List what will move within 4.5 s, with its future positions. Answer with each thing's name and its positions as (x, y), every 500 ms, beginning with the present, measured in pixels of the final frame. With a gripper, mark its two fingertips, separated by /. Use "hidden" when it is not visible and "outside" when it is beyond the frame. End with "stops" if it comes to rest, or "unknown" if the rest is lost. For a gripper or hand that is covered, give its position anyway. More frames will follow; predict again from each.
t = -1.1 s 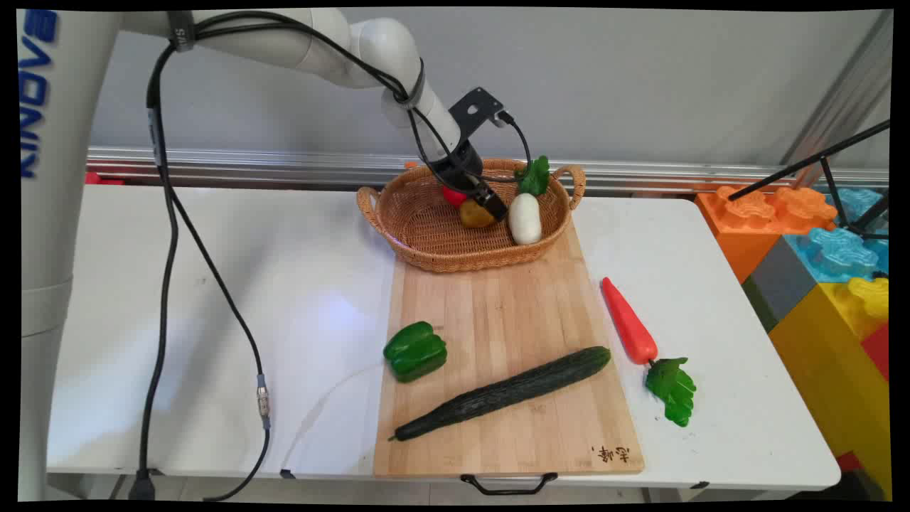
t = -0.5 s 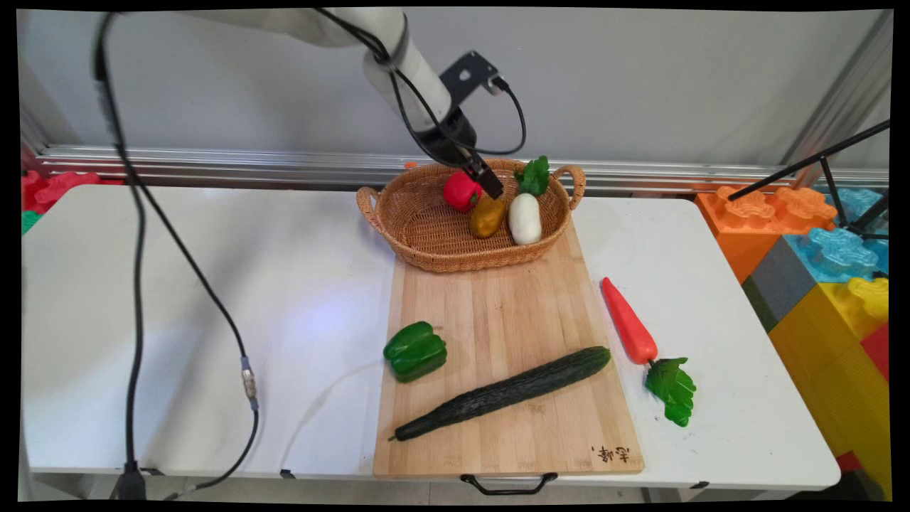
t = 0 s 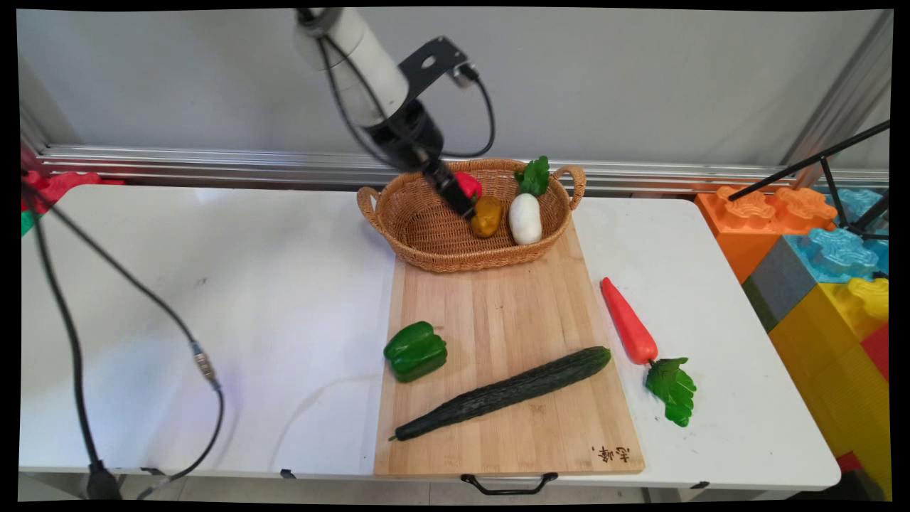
dark green cucumber: (506, 391) (506, 391) (506, 391) (506, 391) (506, 391) (503, 386) (504, 348) (519, 245) (524, 210) (529, 176)
black robot gripper: (469, 216)/(455, 192) (474, 297)/(457, 267) (501, 365)/(482, 332) (519, 402)/(501, 368) (525, 413)/(507, 379) (518, 396)/(507, 376) (519, 356)/(508, 337) (532, 251)/(521, 232) (532, 217)/(522, 200) (533, 183)/(523, 169)

